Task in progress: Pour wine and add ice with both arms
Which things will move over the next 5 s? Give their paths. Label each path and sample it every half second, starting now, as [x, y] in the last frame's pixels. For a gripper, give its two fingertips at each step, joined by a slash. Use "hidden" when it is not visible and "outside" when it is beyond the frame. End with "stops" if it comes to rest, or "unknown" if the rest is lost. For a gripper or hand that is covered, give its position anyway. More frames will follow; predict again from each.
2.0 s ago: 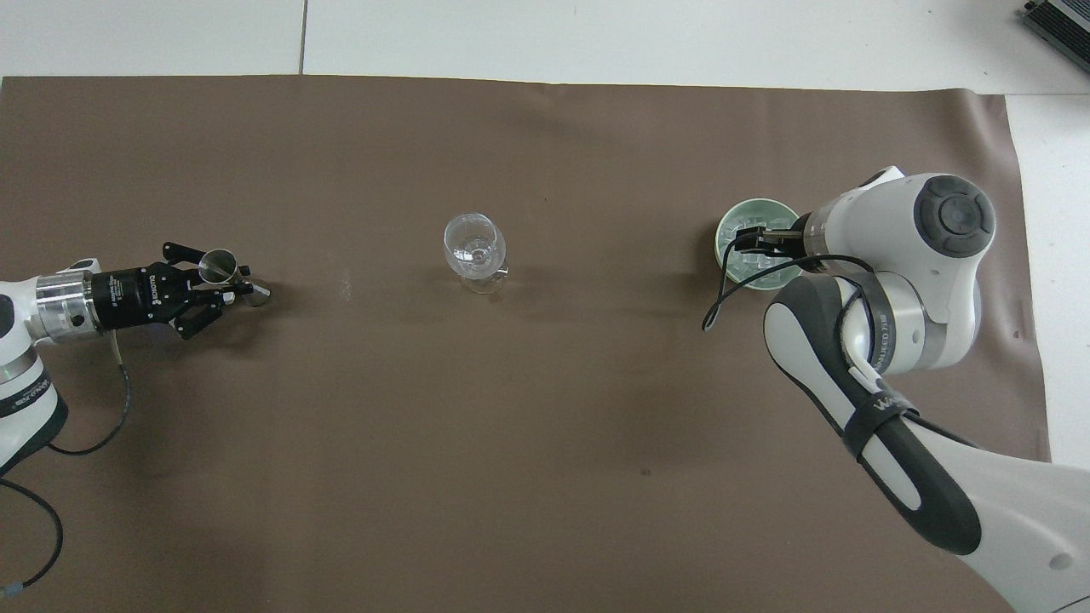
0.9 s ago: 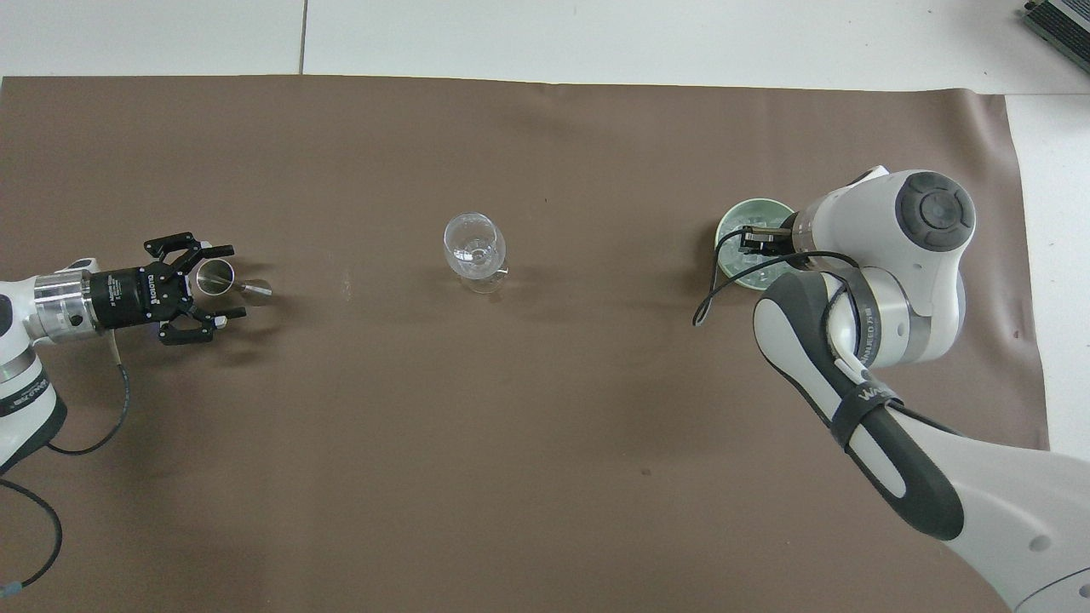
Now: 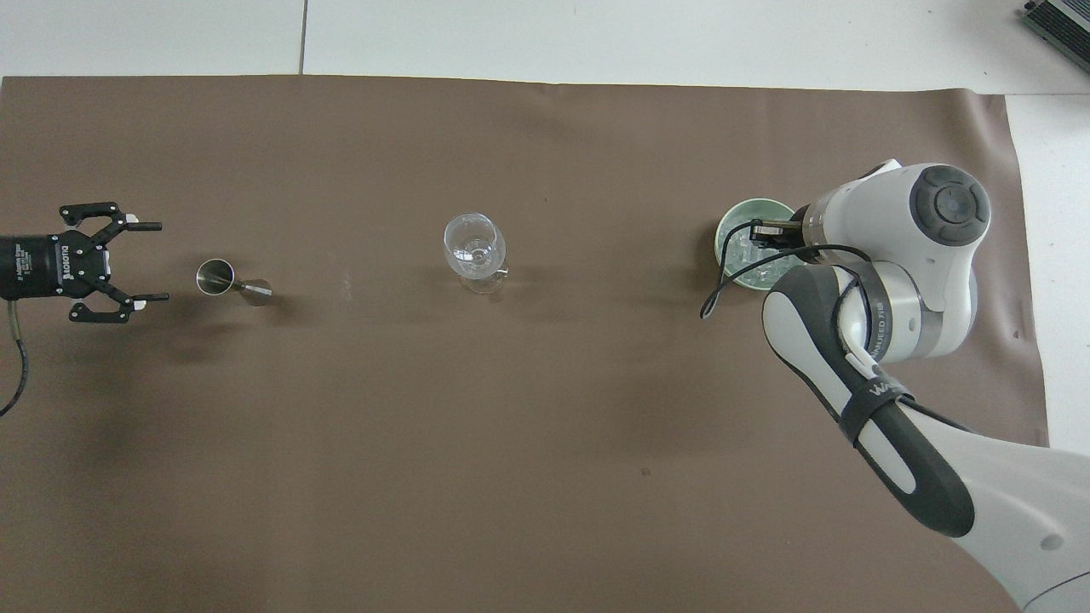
robot's left gripper: [158, 229]/[166, 293] [99, 197]/[103, 270] [58, 179]/[54, 255] [53, 184]/[21, 250] [72, 202]/[8, 249] [94, 221]/[13, 249] [117, 245]/[27, 255] [83, 272]/outside [116, 277]/[18, 266] [155, 283]/[59, 270] [145, 285]/[51, 278]
robot's right gripper: [777, 242]/[760, 240] [765, 212]/[747, 211] [625, 235]/[604, 239] [552, 250]/[530, 255] [506, 248]/[483, 254] [486, 230]/[464, 234] stops

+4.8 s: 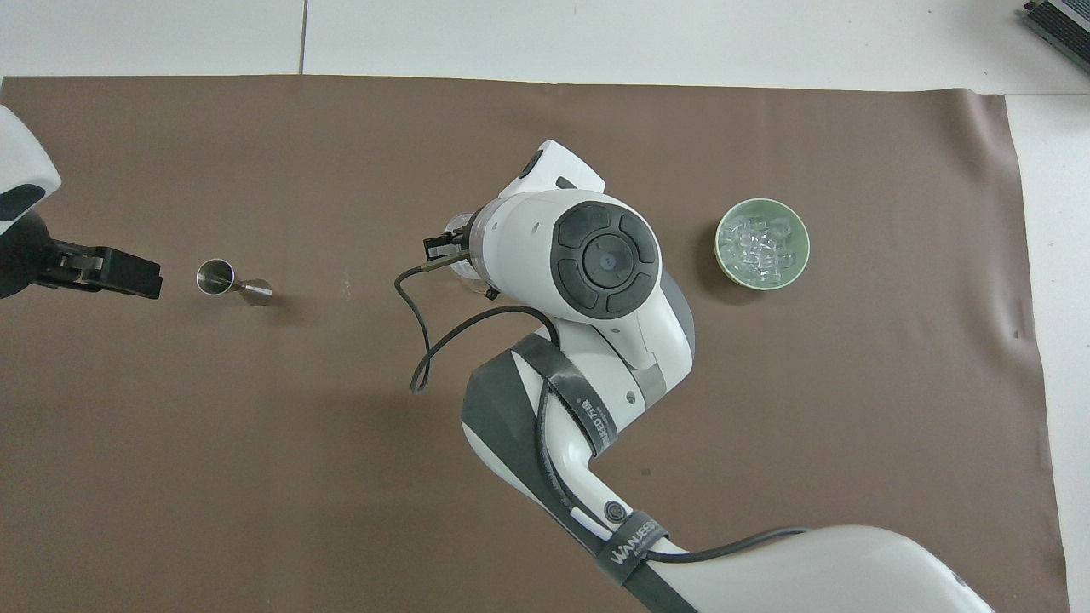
robot's left gripper: [151, 286]/[56, 276] [137, 284]/[43, 278] [127, 282]/[31, 276] [119, 285]/[21, 279] [110, 289]/[10, 283] stops
robot's right gripper: [479, 232]/[459, 236] [481, 230]/[461, 234] [481, 230]/[461, 234] [482, 230]/[459, 234] [484, 230]/[458, 234] [488, 217]/[459, 221] [589, 181]/[541, 187] [791, 185]/[707, 191] [905, 253]/[817, 257] [988, 279]/[902, 275] [1017, 279]/[928, 272]

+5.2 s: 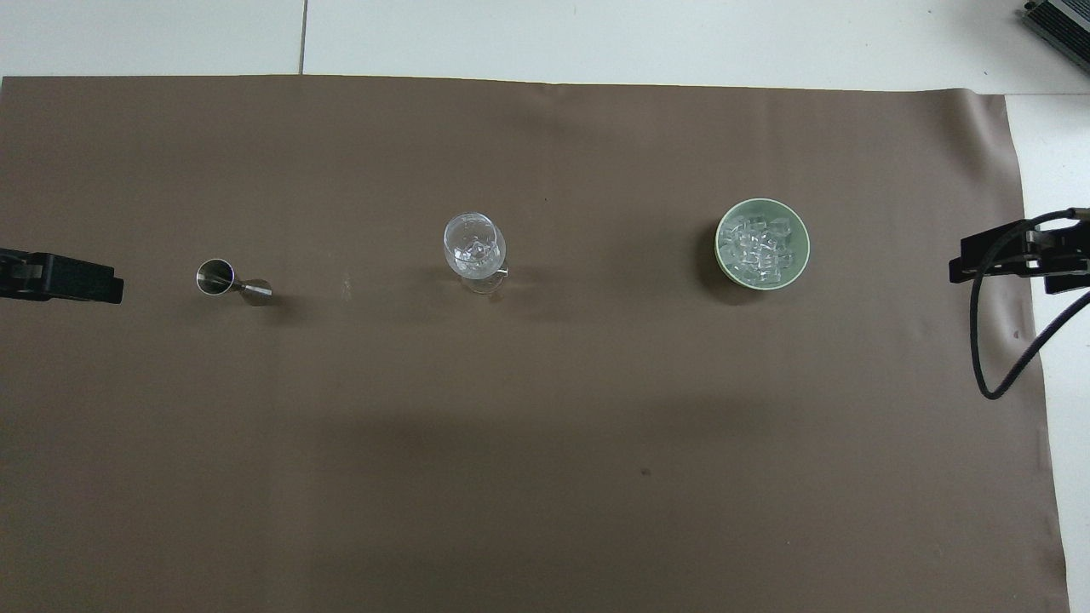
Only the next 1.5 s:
robot's right gripper: [1046, 280]/[956, 270] outside/[1002, 276] outside/[1028, 289] outside/[1009, 287]

